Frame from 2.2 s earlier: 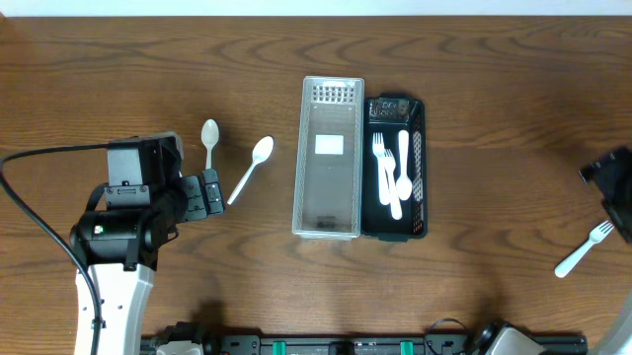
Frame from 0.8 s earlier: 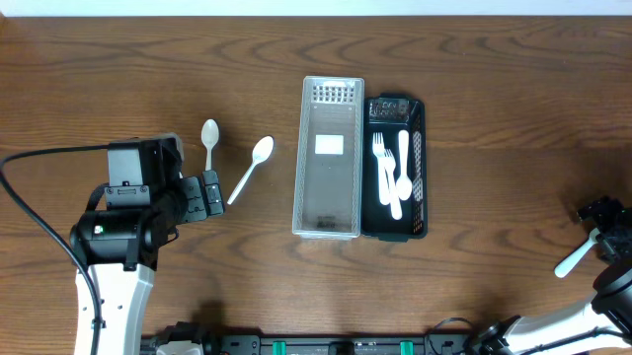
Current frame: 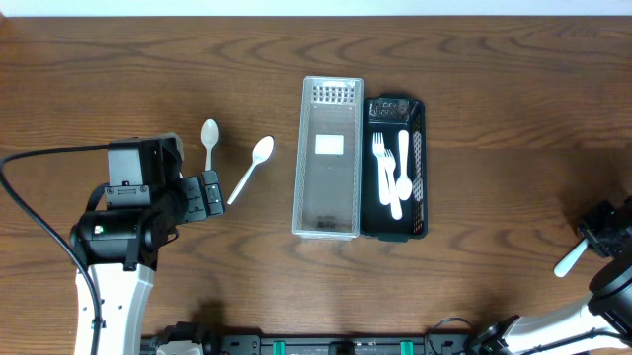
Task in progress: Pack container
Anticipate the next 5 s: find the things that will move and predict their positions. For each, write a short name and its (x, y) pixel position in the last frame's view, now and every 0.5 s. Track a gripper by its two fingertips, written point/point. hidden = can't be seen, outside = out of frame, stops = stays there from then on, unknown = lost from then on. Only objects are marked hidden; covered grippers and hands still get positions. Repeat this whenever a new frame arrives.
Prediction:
pale mint plastic fork: (582, 247) (566, 234) (497, 113) (409, 137) (389, 155) (385, 159) stops
robot's left gripper: (163, 195)/(215, 185) (162, 195)/(215, 185) (163, 195)/(215, 185) (163, 195)/(215, 185) (163, 195)/(215, 185) (162, 175)/(218, 168) (187, 135)/(240, 134) (215, 147)/(259, 154) (222, 167)/(262, 175) (231, 169)/(252, 174) (240, 171)/(244, 172)
robot's right gripper: (583, 237)/(590, 246) (570, 227)/(573, 230) (489, 102)/(492, 103) (406, 135)/(409, 136) (382, 146)/(403, 147) (459, 102)/(494, 112) (497, 139)/(533, 153) stops

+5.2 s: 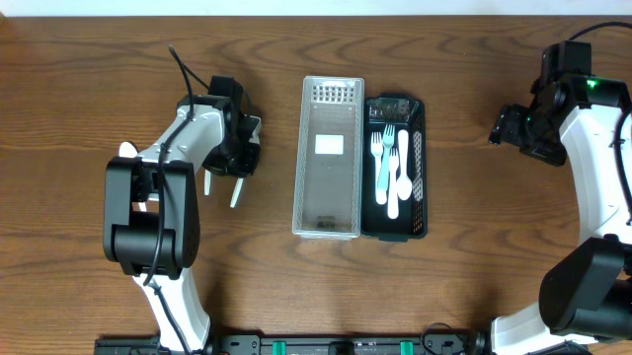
white plastic spoon: (244, 170) (278, 132) (328, 160) (325, 177) stops
white plastic spoon: (209, 157) hidden (209, 157) (209, 157) (209, 157) (209, 157) (209, 157) (210, 157) (212, 156) (215, 156) (245, 155)
robot's left gripper: (241, 173)/(243, 174) (276, 131)/(277, 131) (326, 159)/(327, 159) (311, 171)/(334, 175) (204, 119)/(245, 116) (171, 133)/(205, 126) (190, 159)/(226, 155) (199, 159)/(225, 157) (210, 160)/(217, 159) (213, 161)/(214, 160) (241, 141)/(243, 141)

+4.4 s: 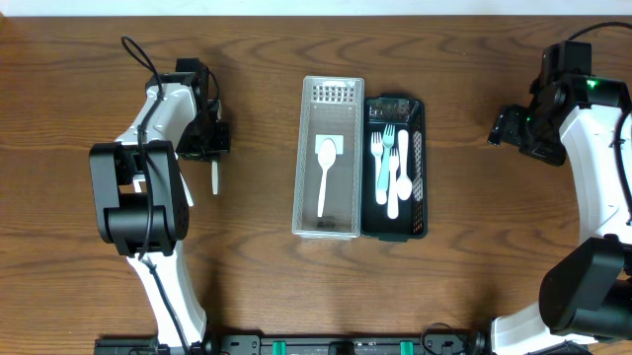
white plastic spoon: (213, 156) (224, 158) (328, 142) (338, 170) (336, 181) stops
white plastic spoon: (176, 170) (176, 170) (176, 170) (176, 170) (176, 170) (176, 170) (176, 170) (176, 170) (176, 170) (181, 170) (221, 172)
robot's left gripper: (213, 160)/(215, 159) (226, 157)/(227, 157) (328, 141)/(329, 141) (331, 171)/(338, 173) (263, 133)/(301, 141) (131, 143)/(169, 126) (153, 172)/(185, 157) (159, 178)/(190, 164) (169, 174)/(181, 169) (176, 175)/(177, 174) (234, 129)/(235, 129)

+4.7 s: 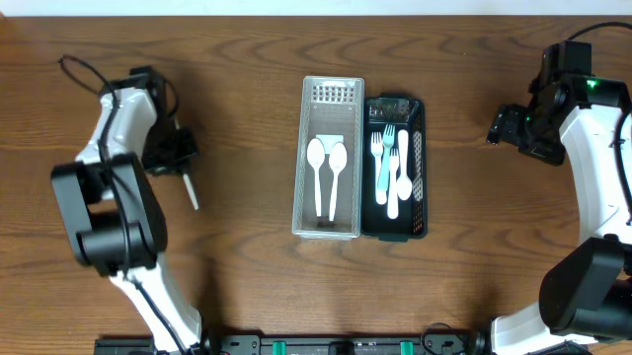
white plastic spoon: (183, 170) (247, 173) (311, 177) (324, 178) stops
white plastic spoon: hidden hidden (133, 178) (133, 178) (133, 178) (133, 178) (133, 178) (134, 178) (139, 176) (150, 170) (232, 155)
robot's left gripper: (184, 172)/(185, 172) (295, 132)/(296, 132) (329, 164)/(331, 164) (290, 143)/(323, 151) (67, 145)/(107, 120) (99, 175)/(130, 153) (124, 181)/(154, 164) (132, 181)/(151, 170) (139, 179)/(145, 175) (145, 183)/(146, 182) (237, 140)/(238, 140)

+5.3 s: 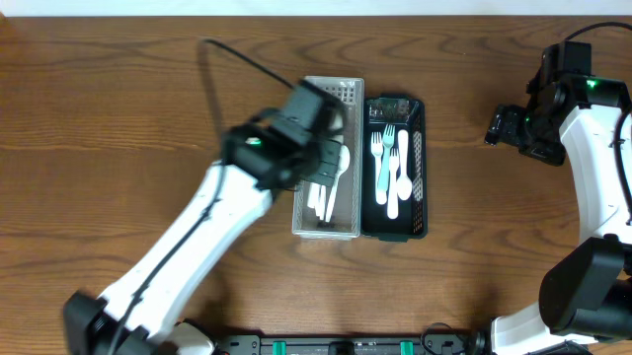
white plastic spoon: (321, 162) (329, 189) stops
robot's left gripper: (322, 157)/(323, 157) (325, 179)/(337, 182) (260, 114)/(311, 123) (114, 79)/(168, 61) (96, 100)/(151, 79) (120, 201)/(178, 184) (136, 238)/(190, 223) (142, 256)/(195, 242) stops
robot's right gripper: (490, 138)/(532, 153) (490, 138)/(532, 153) (489, 131)/(528, 144) (448, 37)/(500, 39) (480, 62)/(535, 62) (493, 143)/(553, 150) (474, 211)/(528, 217) (471, 223)/(525, 229) (474, 228)/(530, 233) (460, 196)/(514, 195) (460, 197)/(515, 196)

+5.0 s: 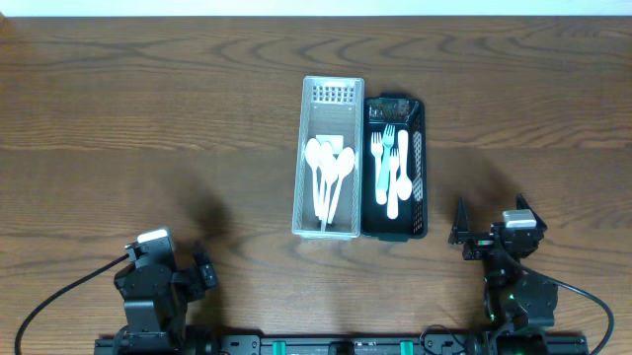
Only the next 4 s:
robot's left gripper: (142, 259)/(196, 245) (142, 259)/(196, 245) (142, 228)/(196, 216) (169, 204)/(222, 207) (170, 204)/(224, 207) (178, 201)/(230, 207) stops

